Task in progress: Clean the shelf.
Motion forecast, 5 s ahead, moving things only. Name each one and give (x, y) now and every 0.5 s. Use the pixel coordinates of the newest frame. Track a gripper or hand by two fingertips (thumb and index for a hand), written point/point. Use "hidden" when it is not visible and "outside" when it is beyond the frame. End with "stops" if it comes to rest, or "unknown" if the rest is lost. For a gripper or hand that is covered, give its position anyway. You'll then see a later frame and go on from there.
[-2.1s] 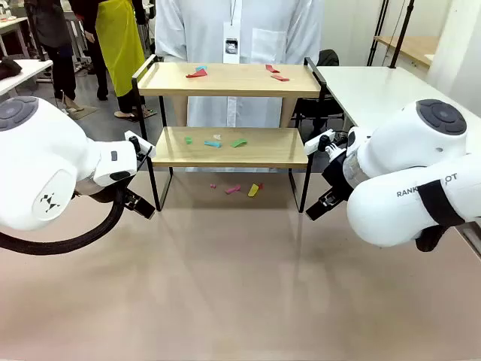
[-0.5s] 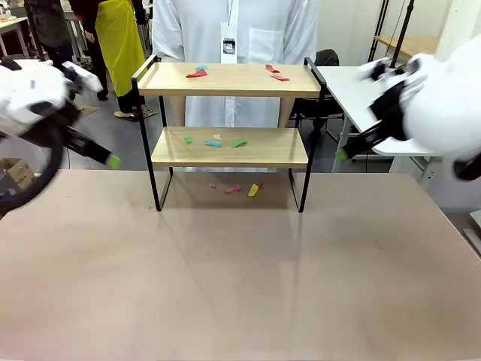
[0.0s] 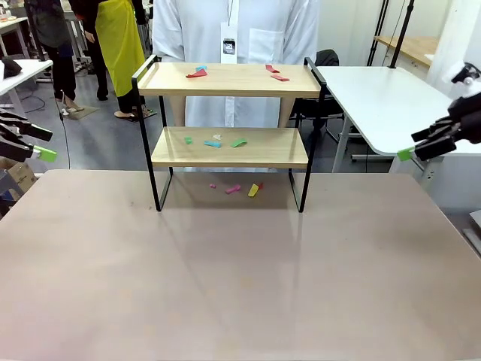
teal microfiber duster: hidden hidden hidden hidden hidden hidden hidden hidden hidden (148, 114) (129, 102)
human hand on the left: outside outside outside outside outside outside outside outside outside (124, 114)/(131, 130) (103, 90)/(111, 113)
robot's left gripper: (56, 158)/(53, 138) (56, 158)/(54, 138) (67, 152)/(65, 138) (62, 148)/(64, 132) (54, 151)/(60, 135) (55, 150)/(62, 133) (48, 146)/(57, 129) (44, 142)/(53, 126) stops
robot's right gripper: (413, 139)/(399, 154) (412, 142)/(399, 157) (417, 139)/(405, 151) (414, 147)/(406, 157) (414, 139)/(407, 149) (420, 133)/(413, 142) (424, 122)/(417, 132) stops

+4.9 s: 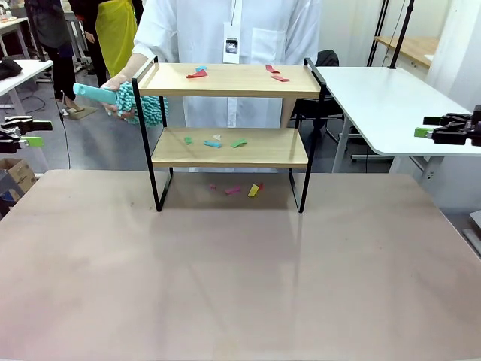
teal microfiber duster: (128, 102) (134, 103) (135, 103) (129, 97) (124, 92) (122, 89) stops
robot's left gripper: (43, 143)/(52, 126) (43, 143)/(52, 126) (43, 143)/(52, 126) (43, 143)/(52, 126) (40, 137)/(50, 121) (14, 84)/(22, 76) (26, 59)/(11, 56) (61, 66)/(34, 63) (67, 67)/(39, 63) (88, 92)/(53, 83) (102, 106)/(68, 97)

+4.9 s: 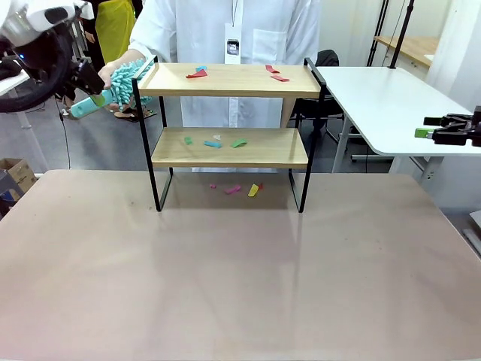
teal microfiber duster: (119, 89) (119, 89) (120, 90) (119, 92) (119, 95) (120, 96) (112, 98) (66, 115) (41, 154) (51, 205) (51, 204)
human hand on the left: (96, 90)/(109, 109) (97, 90)/(110, 109) (98, 90)/(110, 110) (98, 90)/(109, 111) (97, 87)/(106, 114) (141, 130)/(147, 138) outside outside outside outside outside
robot's left gripper: (100, 103)/(66, 93) (101, 116)/(81, 111) (98, 113)/(87, 110) (93, 113)/(88, 111) (93, 113)/(88, 112) (94, 114)/(89, 113) (87, 113)/(82, 112) outside outside outside outside

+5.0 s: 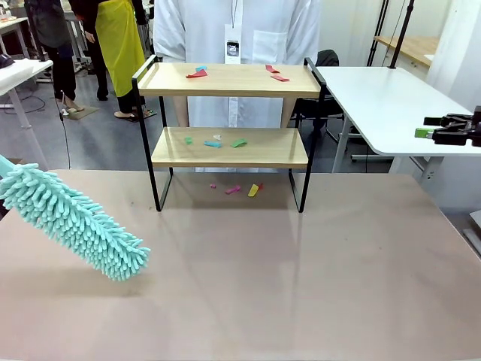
teal microfiber duster: (51, 204) (51, 204) (51, 204) (51, 204) (51, 204) (107, 203) (180, 185) (230, 167) (236, 162) (251, 148) (265, 136)
human hand on the left: outside (222, 126)/(220, 135) (242, 126)/(243, 134) (254, 126)/(257, 133) (254, 126)/(257, 133) (254, 126)/(256, 133) (243, 120)/(241, 127) outside outside outside outside
robot's left gripper: outside outside outside outside outside outside (74, 170)/(76, 167) (158, 175)/(156, 174) (168, 176)/(164, 176) (193, 156)/(189, 156) (242, 163)/(236, 163)

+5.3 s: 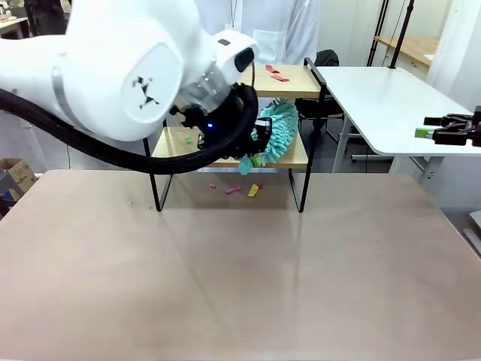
teal microfiber duster: (271, 134) (279, 134) (283, 139) (280, 143) (269, 142) (236, 141) (194, 142) (162, 138) (161, 134) (171, 131) (195, 133)
large green paper scrap: hidden hidden (239, 143) (239, 143) hidden hidden hidden (138, 196) stops
blue paper scrap: hidden (213, 144) (213, 144) hidden (213, 144) hidden hidden (180, 196) (194, 196) stops
small green paper scrap: (188, 140) (188, 140) hidden hidden hidden hidden hidden (177, 184) stops
white paper scrap: hidden (217, 137) hidden hidden hidden hidden hidden hidden (153, 199) stops
robot's left gripper: (257, 162)/(251, 163) (277, 162)/(271, 163) (287, 170)/(281, 171) (286, 176)/(280, 177) (274, 176)/(268, 177) (238, 175)/(233, 176) (199, 180)/(193, 181) (155, 178)/(149, 179) (152, 167)/(145, 167) (158, 167)/(152, 167) (171, 164)/(165, 163)

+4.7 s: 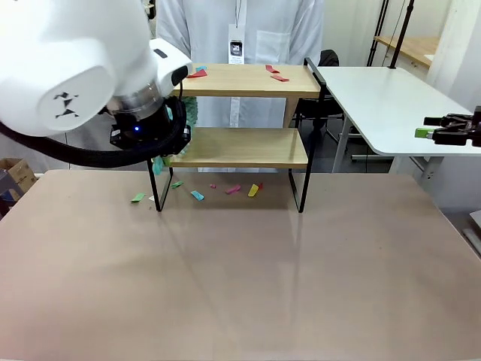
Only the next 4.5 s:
teal microfiber duster: (175, 130) (207, 135) (213, 162) (160, 187) (113, 207) (98, 212) (83, 217) (74, 220) stops
human hand on the left: outside outside outside outside outside outside outside outside (211, 159)/(204, 171) (224, 164)/(221, 175)
robot's left gripper: (166, 161)/(160, 161) (172, 170)/(167, 169) (140, 185)/(138, 182) (85, 186)/(85, 183) outside outside outside stops

